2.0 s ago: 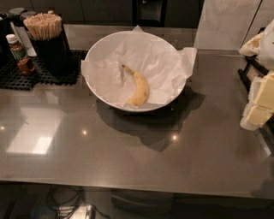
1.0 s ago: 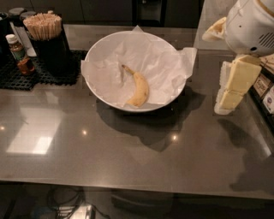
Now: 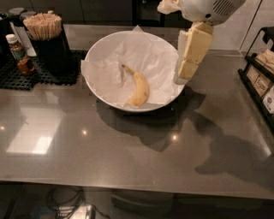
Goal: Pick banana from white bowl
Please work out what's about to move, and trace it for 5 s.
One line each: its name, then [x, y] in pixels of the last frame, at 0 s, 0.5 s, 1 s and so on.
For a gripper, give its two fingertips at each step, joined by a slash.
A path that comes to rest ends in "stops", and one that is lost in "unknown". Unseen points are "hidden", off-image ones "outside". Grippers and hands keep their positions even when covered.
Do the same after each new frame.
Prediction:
robot gripper: [180, 81]/[159, 9] [162, 80]/[153, 11] [146, 85]/[148, 21] [142, 88]/[146, 30] [138, 91]/[144, 38] [133, 94]/[142, 46] [128, 98]/[137, 53] [128, 98]/[141, 57] [127, 99]/[146, 64] [124, 98]/[143, 65] [123, 99]/[142, 68]

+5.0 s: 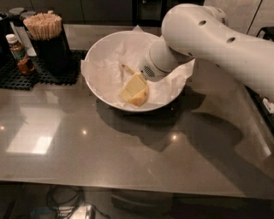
yellow banana: [140, 87] [140, 87] [140, 87] [140, 87] [140, 87] [139, 88] [137, 89] [135, 92] [140, 85] [147, 75] [151, 66]
robot gripper: [123, 99]/[142, 68] [121, 100]/[142, 71] [119, 101]/[142, 73] [121, 99]/[142, 75] [121, 98]/[142, 77] [122, 97]/[141, 80] [128, 93]/[140, 84] [130, 93]/[138, 86] [135, 84]/[143, 78] [140, 72]/[149, 66] [144, 58]/[153, 51]

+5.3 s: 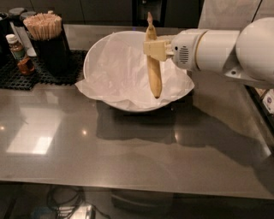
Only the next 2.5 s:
yellow banana: [153, 60] [164, 54] [165, 53] [161, 43] [161, 44] [163, 52]
robot gripper: [147, 48]/[155, 41] [158, 41]/[165, 32] [159, 40]/[167, 30] [153, 29]/[162, 16] [152, 29]/[162, 13] [155, 35]/[166, 19]

